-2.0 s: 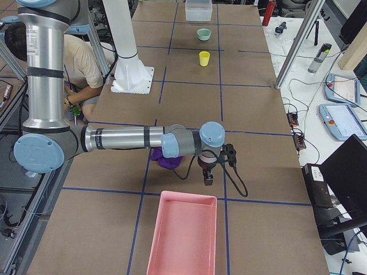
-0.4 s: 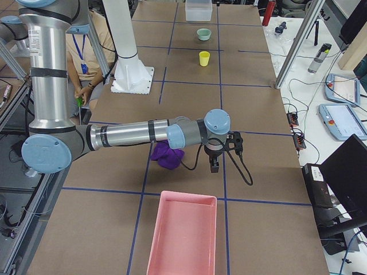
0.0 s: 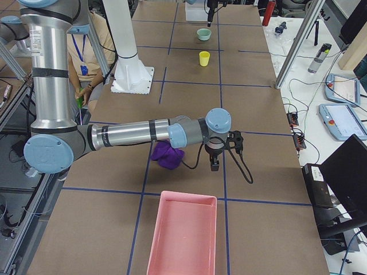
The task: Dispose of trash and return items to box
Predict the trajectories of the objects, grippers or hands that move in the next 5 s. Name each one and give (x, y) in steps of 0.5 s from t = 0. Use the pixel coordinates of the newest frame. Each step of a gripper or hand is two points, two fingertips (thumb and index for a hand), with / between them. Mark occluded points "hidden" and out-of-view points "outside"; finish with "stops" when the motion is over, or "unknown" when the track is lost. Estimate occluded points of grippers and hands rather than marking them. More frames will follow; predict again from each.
yellow cup: (204, 58) (204, 58) (204, 58) (204, 58) (204, 58) (204, 58) (205, 56) (207, 50) hidden hidden hidden
robot's left gripper: (210, 22)/(208, 26) (201, 42)/(199, 47) (202, 45)/(200, 51) (204, 47)/(202, 52) (205, 49)/(203, 54) (205, 53)/(203, 57) (203, 56)/(202, 57) (215, 34)/(215, 34) (222, 3)/(222, 3) outside outside
robot's right gripper: (211, 149)/(213, 168) (210, 149)/(212, 167) (210, 149)/(212, 167) (210, 149)/(212, 167) (209, 150)/(211, 168) (208, 150)/(210, 168) (207, 149)/(209, 167) (205, 136)/(206, 154) (198, 123)/(197, 139) (195, 121)/(194, 136) (194, 120)/(193, 135)

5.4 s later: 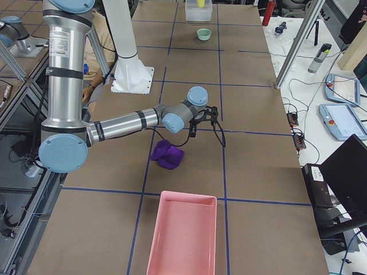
yellow cup: (201, 2) (199, 6) (198, 10) stops
pale green bowl: (204, 34) (204, 34) (204, 34) (204, 34) (204, 34) (204, 34) (205, 35) (206, 35) (207, 34) (209, 30) (211, 20)
purple cloth: (167, 155) (167, 155) (167, 155) (168, 154) (169, 153) (170, 152) (180, 150) (191, 148) (200, 151) (191, 192) (183, 227)
robot's left gripper: (200, 1)/(200, 1) (197, 7)/(197, 7) (197, 9)/(196, 9) (203, 3)/(199, 5) outside/(205, 1) (205, 14)/(204, 18) (206, 24)/(206, 28) (206, 30)/(206, 33) (206, 32)/(206, 32) (206, 31)/(206, 31) (214, 18)/(214, 18)
robot's right gripper: (193, 120)/(192, 135) (188, 123)/(186, 139) (180, 134)/(177, 149) (176, 139)/(174, 153) (175, 145)/(172, 157) (175, 144)/(175, 145) (186, 135)/(186, 136) (194, 133)/(194, 134) (199, 141)/(199, 141) (192, 174)/(192, 175) (181, 228)/(181, 229)

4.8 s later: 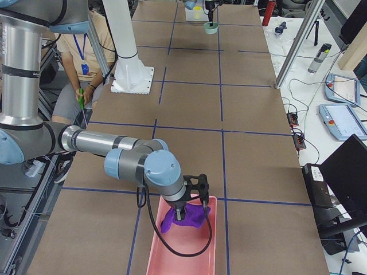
pale green bowl: (210, 27) (212, 10) hidden hidden hidden hidden (194, 5) stops
purple cloth: (185, 217) (180, 242) (178, 252) stops
robot's left gripper: (210, 25)/(210, 26) (215, 6)/(215, 6) outside outside outside outside outside outside outside outside/(200, 2) outside
robot's right gripper: (184, 207)/(184, 208) (176, 239)/(177, 245) (188, 207)/(189, 227) (199, 185)/(199, 206) (201, 178)/(201, 199) (201, 175)/(202, 195) (203, 164)/(203, 184) (199, 147)/(199, 165) (197, 143)/(196, 162) (195, 146)/(196, 164) (193, 152)/(196, 170)

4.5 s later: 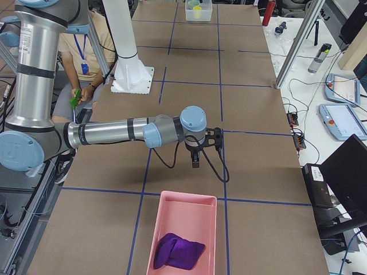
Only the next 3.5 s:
hand on the left: (79, 93)/(76, 97) (80, 96)/(77, 100) (80, 98)/(78, 103) stops
robot's left gripper: outside/(200, 2) outside outside outside outside stops
robot's right gripper: (195, 146)/(196, 164) (193, 152)/(196, 170) (195, 153)/(199, 171) (197, 152)/(200, 171) (197, 151)/(201, 170) (198, 152)/(202, 170) (200, 154)/(203, 173) (200, 157)/(203, 175)

